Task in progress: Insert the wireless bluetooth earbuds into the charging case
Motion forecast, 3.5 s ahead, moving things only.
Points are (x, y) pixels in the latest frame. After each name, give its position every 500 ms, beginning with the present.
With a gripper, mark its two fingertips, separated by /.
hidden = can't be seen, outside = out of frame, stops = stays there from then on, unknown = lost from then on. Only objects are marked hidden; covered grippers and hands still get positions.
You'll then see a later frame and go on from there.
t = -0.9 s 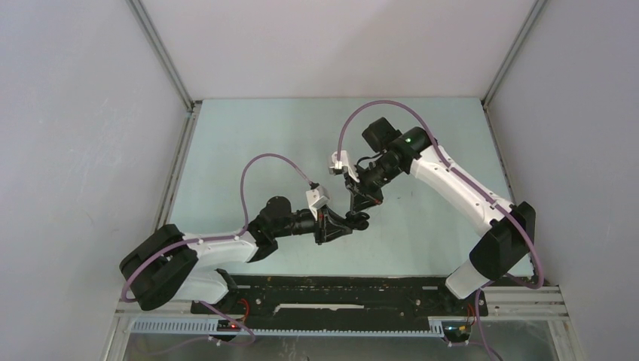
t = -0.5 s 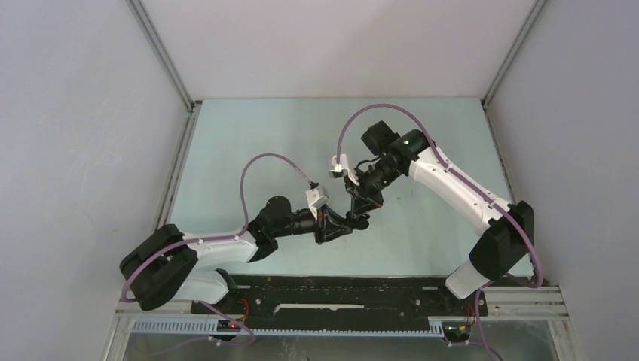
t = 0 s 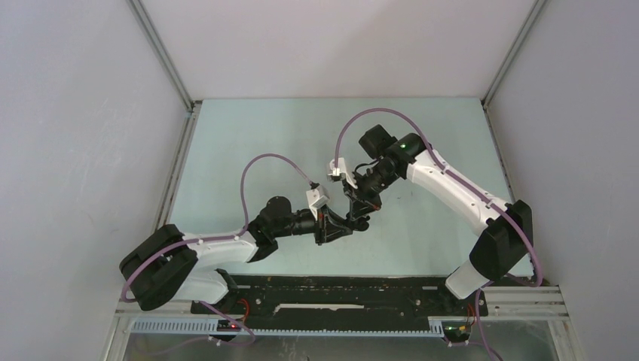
black oval charging case: (357, 221) (357, 221) (358, 219) (359, 217) (365, 213) (380, 206) (379, 211) (376, 211)
robot's left gripper: (351, 226)/(352, 230) (351, 226)/(352, 230) (351, 225)/(353, 229) (353, 223)/(354, 227) (357, 218)/(359, 221) (378, 210)/(380, 211) (372, 219)/(375, 219) (327, 210)/(351, 215)
robot's right gripper: (351, 218)/(351, 218) (350, 221)/(349, 217) (363, 215)/(362, 203) (366, 226)/(363, 212) (404, 186)/(421, 170) (417, 181)/(434, 182) (415, 182)/(432, 183) (419, 178)/(440, 179)

